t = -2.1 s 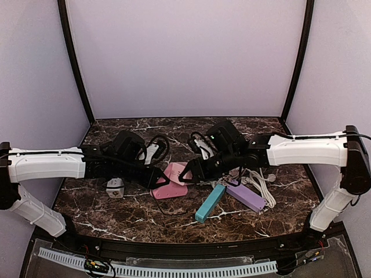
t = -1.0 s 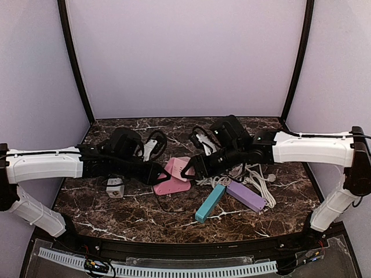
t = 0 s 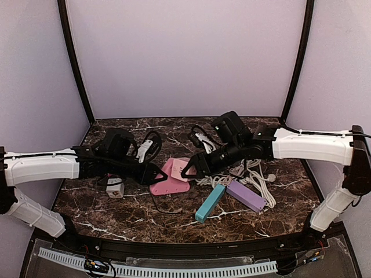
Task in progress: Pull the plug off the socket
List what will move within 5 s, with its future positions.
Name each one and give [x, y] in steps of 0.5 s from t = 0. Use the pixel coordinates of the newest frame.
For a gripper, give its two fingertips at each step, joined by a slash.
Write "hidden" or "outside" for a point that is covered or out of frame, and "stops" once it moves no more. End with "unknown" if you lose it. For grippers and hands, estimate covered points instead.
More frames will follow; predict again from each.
pink triangular socket: [170, 178] [158, 173] [150, 158] [141, 143] [142, 143] [139, 147] [139, 150] [149, 163] [160, 164] [163, 170] [166, 175]
pink cube adapter: [182, 169] [186, 169] [180, 176] [157, 193] [144, 195] [136, 194] stops
robot's left gripper: [161, 175]/[165, 177] [155, 178]/[159, 180] [145, 157]/[150, 156] [133, 141]/[138, 140] [133, 141]/[138, 140] [130, 145]/[134, 144] [129, 147]/[133, 146] [143, 161]/[148, 163] [152, 159]/[157, 163] [157, 166]/[162, 170] [160, 173]/[164, 179]
robot's right gripper: [184, 175]/[194, 173] [189, 172]/[200, 170] [179, 185]/[190, 177] [157, 203]/[168, 194] [145, 204]/[155, 196] [133, 205]/[148, 191] [145, 202]/[162, 185] [174, 171]/[196, 165] [183, 153]/[203, 157] [171, 155]/[185, 160] [175, 162]/[192, 163]

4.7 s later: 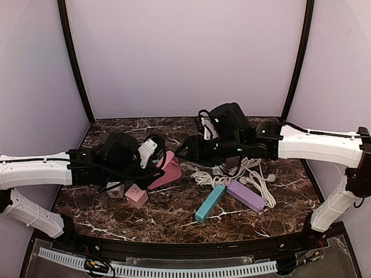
pink triangular socket: [164, 171] [166, 177] [167, 179] [179, 186] [191, 195] [196, 204] [197, 209] [196, 210] [196, 210] [197, 211] [197, 205]
small teal plug: [155, 163] [161, 169] hidden hidden hidden hidden hidden [186, 202] [186, 203] [188, 203] [187, 194]
light blue charger with black cable: hidden hidden hidden hidden hidden hidden hidden [189, 195] hidden [189, 196] [190, 186]
robot's left gripper: [158, 167]/[163, 172] [160, 172]/[164, 178] [155, 181]/[160, 187] [169, 183]/[173, 189] [187, 195]/[192, 202] [189, 204]/[198, 216] [185, 197]/[199, 213] [161, 185]/[178, 195] [154, 186]/[171, 195] [151, 186]/[169, 194] [158, 189]/[175, 194]
robot's right gripper: [176, 154]/[189, 159] [175, 166]/[192, 168] [180, 175]/[198, 179] [186, 175]/[204, 180] [199, 176]/[218, 182] [205, 179]/[224, 186] [205, 184]/[226, 191] [192, 191]/[214, 197] [191, 196]/[212, 201] [193, 198]/[208, 201] [197, 197]/[209, 200]

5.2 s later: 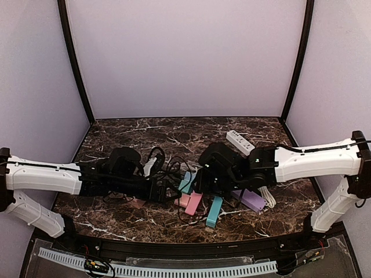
pink triangular socket: [195, 199] [193, 190] [195, 192] [195, 191] [194, 189] [193, 186] [188, 180] [185, 175] stops
small salmon plug: [182, 200] [180, 197] [182, 200] [183, 200] [182, 198] [181, 196] [178, 192] [175, 188] [175, 187] [176, 185] [175, 184]
small teal plug: [185, 186] [180, 182] [180, 186] [181, 185] [180, 183] [179, 181] [175, 177] [170, 172] [171, 172] stops
light blue charger with black cable: [189, 178] [181, 172] [179, 177] [180, 176] [178, 174] [177, 171] [173, 167] [169, 163] [169, 162] [172, 161] [170, 159]
robot's left gripper: [165, 194]/[181, 195] [169, 192]/[181, 190] [170, 194]/[180, 191] [175, 196]/[183, 192] [177, 199]/[184, 195] [180, 195]/[184, 193] [173, 190]/[177, 187] [171, 186]/[175, 183] [171, 186]/[175, 183] [169, 185]/[176, 180] [170, 186]/[177, 181]
robot's right gripper: [193, 185]/[204, 187] [187, 174]/[199, 176] [187, 174]/[198, 176] [187, 173]/[199, 175] [188, 171]/[200, 173] [188, 167]/[202, 172] [185, 169]/[206, 176] [184, 179]/[202, 182] [179, 174]/[190, 175] [184, 172]/[191, 172] [183, 170]/[190, 170]

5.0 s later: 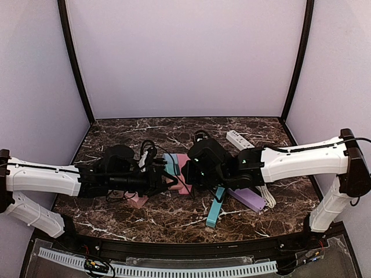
pink triangular socket: [184, 173] [183, 172] [186, 170] [186, 167] [186, 166] [186, 166] [188, 166] [192, 164] [194, 163] [200, 157] [206, 154]
small salmon plug: [174, 184] [173, 182] [173, 180] [172, 177] [172, 176] [172, 176] [171, 177] [170, 178] [169, 179] [149, 172] [136, 173]
small teal plug: [172, 169] [170, 168] [169, 166] [170, 163] [170, 163] [171, 162] [173, 162] [177, 162] [180, 162] [186, 155] [191, 152]
light blue charger with black cable: [170, 159] [168, 158] [168, 155] [168, 153] [169, 152] [170, 151] [172, 151] [176, 150] [179, 149] [185, 143] [189, 140]
robot's left gripper: [170, 186]/[177, 181] [171, 184]/[174, 181] [170, 181]/[174, 179] [169, 178]/[173, 176] [169, 178]/[172, 176] [169, 179]/[172, 177] [169, 176]/[172, 175] [168, 176]/[171, 175] [166, 181]/[169, 179] [149, 173]/[152, 172] [132, 174]/[136, 172]
robot's right gripper: [183, 170]/[190, 170] [181, 169]/[188, 170] [183, 167]/[189, 168] [181, 165]/[188, 165] [182, 164]/[189, 164] [183, 165]/[190, 165] [185, 161]/[192, 162] [184, 161]/[191, 162] [191, 163]/[199, 162] [196, 158]/[203, 158] [205, 151]/[212, 151]

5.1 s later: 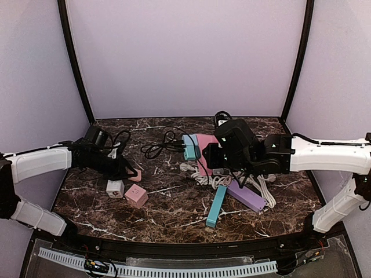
pink triangular socket: [207, 153] [204, 155] [202, 157] [202, 157] [202, 156] [199, 154] [197, 152] [195, 150] stops
small salmon plug: [134, 175] [132, 179] [130, 181] stops
small teal plug: [192, 152] [189, 154] [187, 156] [187, 156] [187, 155] [184, 153] [182, 151] [179, 148] stops
light blue charger with black cable: [190, 140] [186, 142] [184, 144] [184, 144] [184, 143] [182, 141] [180, 138] [177, 136] stops
white cube adapter: [115, 188] [113, 189] [109, 188] [106, 188] stops
robot's left gripper: [132, 176]/[136, 174] [129, 181]/[133, 180] [127, 181]/[136, 178] [120, 177]/[134, 173] [118, 157]/[129, 151] [144, 159]/[151, 154] [166, 162]/[173, 156] [169, 156]/[177, 148] [171, 155]/[179, 148] [174, 154]/[179, 149] [176, 152]/[179, 150]
robot's right gripper: [204, 152]/[211, 152] [202, 153]/[209, 153] [200, 155]/[206, 154] [199, 155]/[206, 155] [200, 155]/[207, 154] [197, 151]/[204, 151] [195, 149]/[202, 149] [191, 148]/[198, 148] stops

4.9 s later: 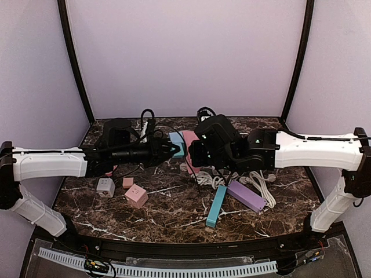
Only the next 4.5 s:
pink triangular socket: [193, 150] [193, 151] [194, 155] [193, 155] [197, 153] [201, 151] [204, 148] [206, 149] [206, 150] [206, 152]
small teal plug: [178, 150] [179, 151] [179, 153] [177, 154] [175, 158] [169, 162] [162, 166] [141, 163] [131, 170] [125, 174]
light blue charger with black cable: [176, 138] [177, 138] [177, 141] [176, 141] [180, 143] [185, 141] [189, 136] [190, 137] [190, 138] [189, 140]
robot's left gripper: [176, 153]/[179, 150] [177, 153]/[179, 150] [176, 156]/[179, 153] [175, 156]/[178, 153] [172, 160]/[175, 157] [172, 161]/[175, 159] [160, 167]/[163, 167] [138, 163]/[141, 162] [129, 171]/[133, 169] [123, 174]/[127, 172]
robot's right gripper: [190, 150]/[197, 149] [190, 150]/[198, 149] [192, 152]/[199, 153] [192, 153]/[199, 153] [195, 155]/[203, 153] [196, 154]/[204, 153] [202, 146]/[209, 146] [203, 148]/[210, 148] [204, 149]/[212, 149] [204, 151]/[211, 151]

